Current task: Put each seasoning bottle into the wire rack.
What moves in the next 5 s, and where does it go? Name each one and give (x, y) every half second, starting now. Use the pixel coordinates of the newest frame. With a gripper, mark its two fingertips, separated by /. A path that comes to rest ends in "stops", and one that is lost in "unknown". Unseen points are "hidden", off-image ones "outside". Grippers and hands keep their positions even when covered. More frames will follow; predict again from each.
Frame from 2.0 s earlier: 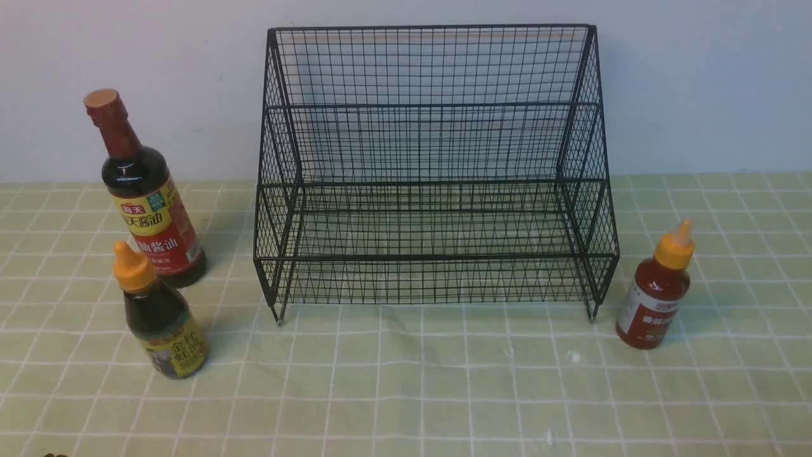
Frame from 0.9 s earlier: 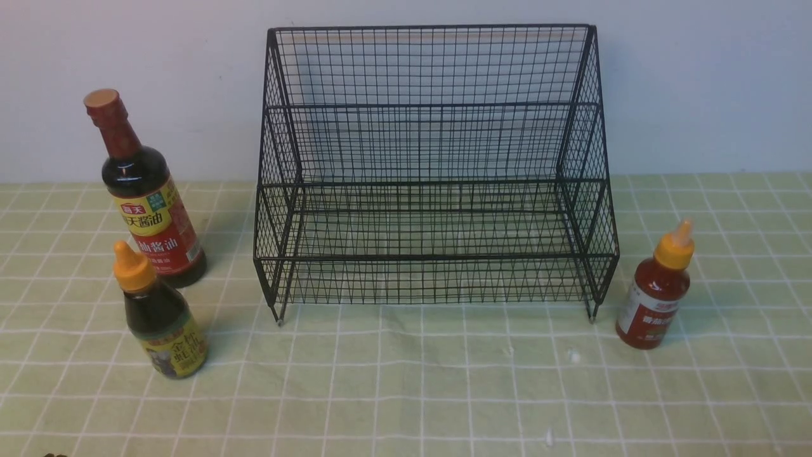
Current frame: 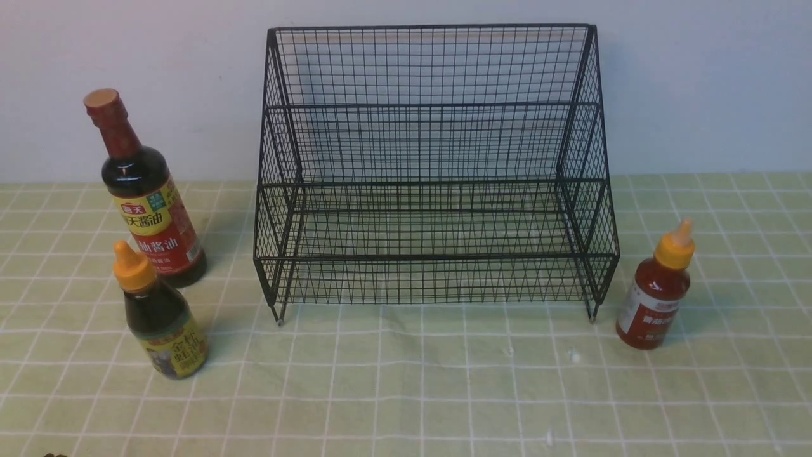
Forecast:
red chili sauce squeeze bottle: (656, 292) (656, 292) (656, 292) (656, 292) (661, 292) (692, 165) (659, 162) (609, 195) (559, 228) (549, 235) (549, 235)
robot's right gripper: outside (811, 237)/outside (748, 203)/(769, 203) (668, 234)/(724, 227) (661, 265)/(695, 261) (722, 128)/(759, 122) (593, 111)/(624, 103) (549, 183)/(576, 174) (543, 208)/(584, 196) (743, 74)/(763, 69) outside

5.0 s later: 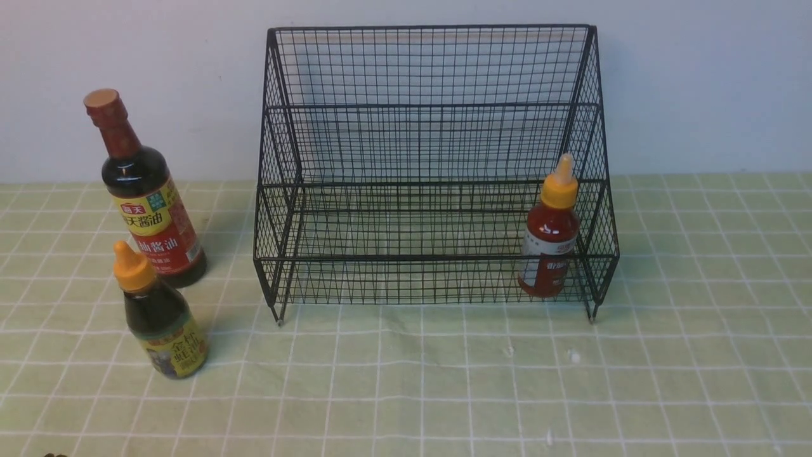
robot's left gripper: outside outside outside outside outside outside outside outside/(1, 319) (80, 240)/(149, 241) (114, 241)/(176, 245) (121, 262)/(180, 269)

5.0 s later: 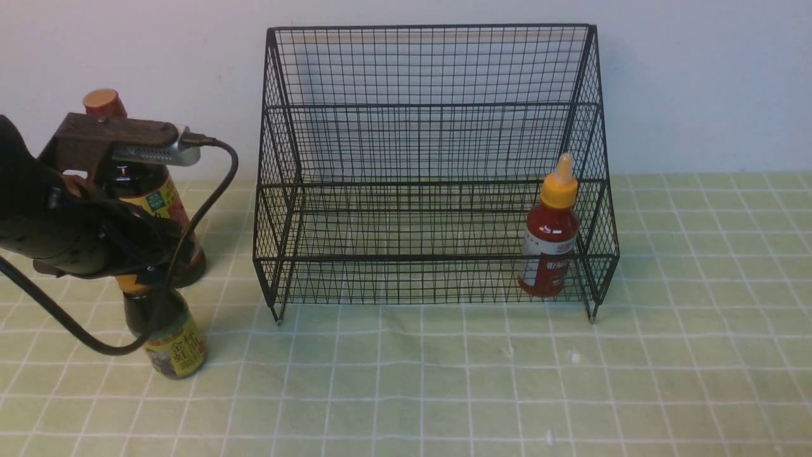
small dark sauce bottle with orange cap: (160, 317) (160, 317) (171, 216) (278, 181) (303, 215) (306, 228) stops
robot's left gripper: (121, 262)/(180, 269) (137, 273)/(168, 277) (132, 151)/(168, 154) (263, 101)/(295, 107) (289, 158)/(317, 165) (282, 175)/(326, 187) (100, 41)/(105, 42) (5, 59)/(14, 60) (52, 77)/(120, 86) (91, 121)/(146, 128) (109, 120)/(140, 124)

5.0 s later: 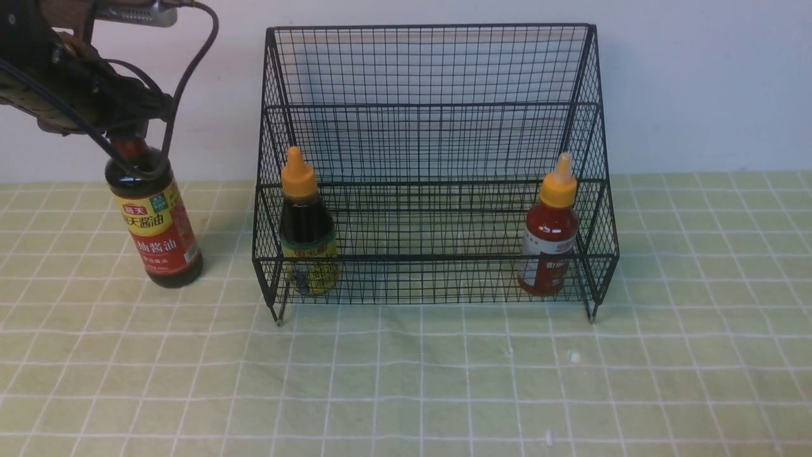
tall soy sauce bottle: (150, 199) (143, 78) (216, 13) (286, 32) (337, 67) (350, 80) (357, 127) (369, 156) (373, 156) stops
robot's left gripper: (109, 120)/(140, 124) outside outside outside outside outside (342, 12)/(371, 14) (349, 68)/(376, 71) (349, 53)/(391, 60) outside outside

